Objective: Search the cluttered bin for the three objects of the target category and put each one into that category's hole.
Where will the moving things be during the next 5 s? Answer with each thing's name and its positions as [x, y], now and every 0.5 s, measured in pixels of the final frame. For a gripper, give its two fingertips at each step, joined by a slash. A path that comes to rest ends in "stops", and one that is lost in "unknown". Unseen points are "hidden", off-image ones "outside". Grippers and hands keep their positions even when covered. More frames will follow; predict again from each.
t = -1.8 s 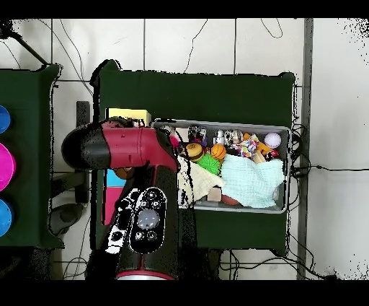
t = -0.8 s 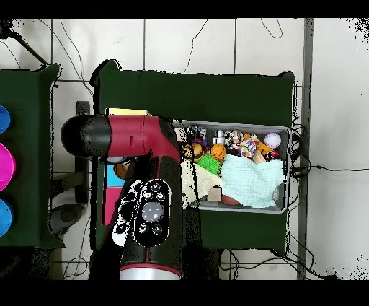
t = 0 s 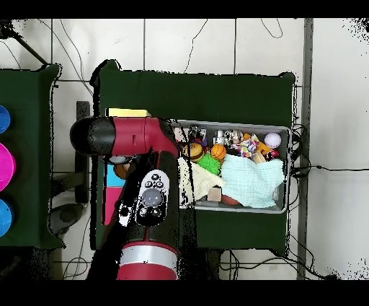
gripper: [137, 144]/[137, 144] [131, 140]/[131, 140] [129, 137]/[129, 137] [126, 134]/[126, 134] [121, 129]/[121, 129] [119, 129]/[119, 129] [119, 130]/[119, 130] [120, 130]/[120, 130] [120, 131]/[120, 131] [122, 133]/[122, 133] [123, 134]/[123, 134]

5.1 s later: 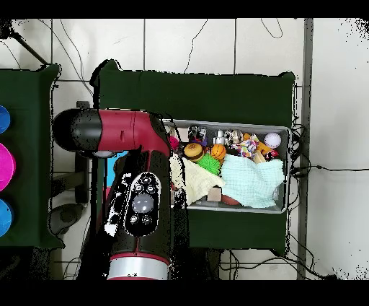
gripper: [123, 135]/[123, 135] [125, 135]/[125, 135] [126, 135]/[126, 135] [131, 135]/[131, 135] [132, 134]/[132, 134] [132, 134]/[132, 134] [131, 132]/[131, 132] [130, 129]/[130, 129] stops

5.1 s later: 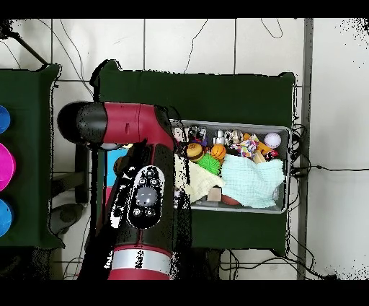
gripper: [129, 127]/[129, 127] [126, 123]/[126, 123] [123, 117]/[123, 117] [123, 116]/[123, 116] [124, 118]/[124, 118] [125, 119]/[125, 119] [125, 120]/[125, 120] [126, 120]/[126, 120] [128, 120]/[128, 120] [133, 119]/[133, 119] [134, 120]/[134, 120]

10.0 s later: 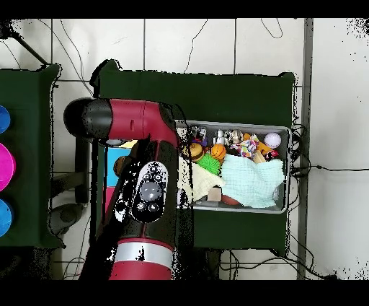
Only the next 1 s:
gripper: [133, 123]/[133, 123] [143, 121]/[143, 121] [172, 119]/[172, 119]

